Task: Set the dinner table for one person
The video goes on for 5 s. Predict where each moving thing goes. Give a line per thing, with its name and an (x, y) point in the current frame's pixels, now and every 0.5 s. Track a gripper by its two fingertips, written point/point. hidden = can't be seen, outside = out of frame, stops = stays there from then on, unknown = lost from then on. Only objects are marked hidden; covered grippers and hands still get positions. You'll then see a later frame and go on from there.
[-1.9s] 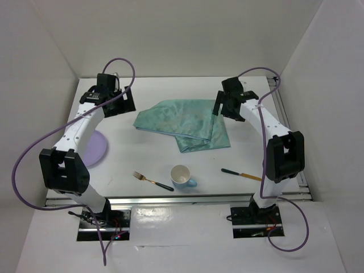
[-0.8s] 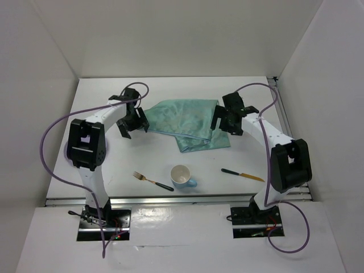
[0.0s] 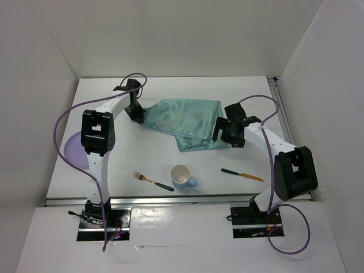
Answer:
green patterned cloth placemat: (188, 123) (190, 122) (190, 122) (189, 122) (188, 122) (192, 116) (193, 111) (190, 110) stops
robot's left gripper: (142, 123)/(142, 123) (143, 104)/(143, 104) (146, 96)/(146, 96) (146, 93)/(146, 93) (147, 90)/(147, 90) (138, 83)/(138, 83) (137, 99)/(138, 97) (130, 104)/(130, 104) (118, 122)/(131, 118) (117, 120)/(130, 117) (155, 112)/(166, 112)
robot's right gripper: (214, 141)/(232, 145) (204, 141)/(218, 147) (199, 137)/(210, 142) (211, 130)/(225, 136) (223, 140)/(226, 141) (238, 113)/(238, 113) (233, 87)/(243, 90) (226, 114)/(233, 117) (220, 120)/(230, 124) (215, 114)/(226, 117) (214, 116)/(219, 117)

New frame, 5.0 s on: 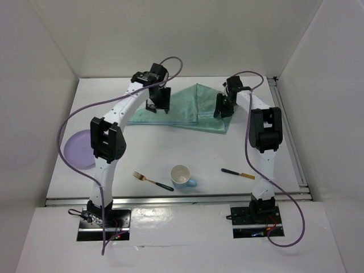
green patterned cloth placemat: (188, 110) (188, 111) (188, 112) (189, 114) (190, 117) stops
robot's left gripper: (155, 112)/(167, 112) (179, 123)/(191, 124) (190, 119)/(200, 120) (172, 112)/(180, 110) (112, 118)/(120, 112) (118, 121)/(127, 116) (113, 118)/(122, 113) (112, 116)/(122, 111) (112, 114)/(121, 110) (117, 125)/(129, 115) (124, 124)/(133, 114)
robot's right gripper: (214, 116)/(219, 117) (217, 119)/(217, 119) (217, 126)/(217, 126) (215, 136)/(215, 136) (210, 143)/(220, 142) (188, 121)/(199, 124) (190, 122)/(195, 124) (182, 106)/(182, 106) (171, 93)/(179, 98) (190, 104)/(201, 107) (207, 129)/(220, 134)

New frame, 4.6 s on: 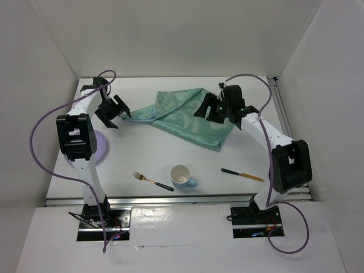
green patterned cloth placemat: (188, 118) (188, 118) (188, 118) (188, 118) (188, 118) (188, 118) (188, 118) (188, 118) (187, 112) (181, 92) (177, 110)
robot's left gripper: (118, 127)/(130, 117) (125, 123)/(132, 113) (124, 124)/(130, 114) (127, 118)/(127, 118) (126, 112)/(126, 112) (126, 110)/(126, 110) (126, 111)/(126, 110) (126, 111)/(126, 110) (125, 108)/(125, 107) (111, 77)/(111, 76) (103, 73)/(103, 72)
robot's right gripper: (195, 114)/(207, 118) (208, 129)/(221, 134) (209, 130)/(222, 135) (209, 131)/(222, 135) (209, 132)/(224, 135) (206, 136)/(219, 140) (208, 138)/(223, 141) (210, 138)/(218, 140) (216, 128)/(216, 128) (236, 76)/(236, 76) (244, 77)/(244, 77)

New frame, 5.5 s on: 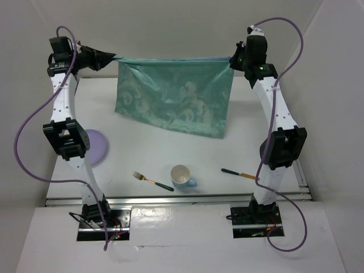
green patterned cloth placemat: (175, 95) (177, 77) (176, 118) (175, 128) (175, 129) (176, 130) (177, 130) (178, 128) (179, 126) stops
robot's left gripper: (115, 56)/(115, 55) (115, 67)/(115, 66) (116, 134)/(119, 119) (125, 111)/(125, 111) (140, 129)/(140, 129) (140, 130)/(140, 130) (139, 130)/(139, 130) (139, 134)/(139, 134) (140, 133)/(140, 133) (140, 131)/(141, 130) (95, 124)/(107, 115)
robot's right gripper: (232, 60)/(232, 60) (232, 64)/(232, 64) (225, 116)/(239, 120) (229, 107)/(229, 107) (217, 131)/(219, 132) (222, 151)/(224, 152) (218, 143)/(226, 146) (216, 143)/(224, 146) (219, 133)/(227, 136) (220, 132)/(228, 136) (219, 111)/(233, 116)

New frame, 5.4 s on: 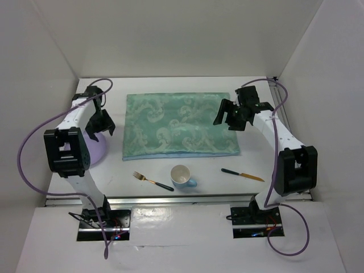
purple plate: (86, 148) (84, 150) (101, 144) (131, 133) (161, 121) (171, 117) (173, 118) stops
light blue mug: (182, 177) (182, 177) (182, 177) (182, 177) (182, 177) (182, 177) (182, 177) (182, 177) (182, 177) (179, 168) (208, 104)
robot's left gripper: (97, 141)/(110, 135) (102, 145)/(106, 143) (111, 131)/(111, 131) (173, 112)/(173, 112) (185, 117)/(185, 117) (188, 119)/(190, 120) (188, 108)/(201, 110) (127, 91)/(141, 87) (127, 111)/(141, 107) (129, 114)/(142, 111) (127, 115)/(141, 111)
robot's right gripper: (214, 123)/(228, 128) (213, 125)/(227, 130) (212, 127)/(227, 132) (221, 134)/(236, 141) (228, 143)/(243, 151) (228, 143)/(243, 151) (220, 146)/(235, 152) (185, 163)/(199, 159) (183, 171)/(190, 168) (185, 162)/(186, 162) (214, 103)/(215, 103)

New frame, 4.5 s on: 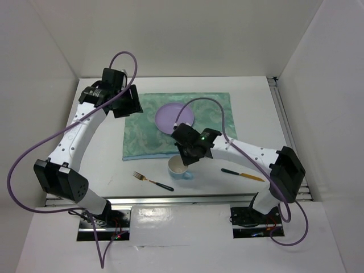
light blue mug: (179, 168) (209, 104) (215, 96) stops
gold fork with dark handle: (153, 181) (153, 181) (153, 181) (153, 181) (153, 181) (153, 181) (155, 180) (153, 172) (147, 141) (143, 122) (144, 122)
robot's left gripper: (129, 114)/(142, 111) (127, 115)/(141, 111) (136, 134)/(149, 131) (143, 153)/(159, 149) (145, 175)/(160, 169) (152, 184)/(164, 177) (156, 187)/(167, 180) (163, 188)/(163, 188) (143, 147)/(143, 147) (143, 128)/(143, 128) (144, 131)/(145, 131)
robot's right gripper: (185, 162)/(186, 162) (215, 103)/(216, 103) (223, 96)/(224, 96) (224, 101)/(225, 101) (215, 88)/(229, 94) (219, 87)/(236, 93) (222, 94)/(240, 100) (224, 98)/(242, 103) (223, 98)/(241, 103) (225, 112)/(243, 116) (227, 137)/(243, 143)

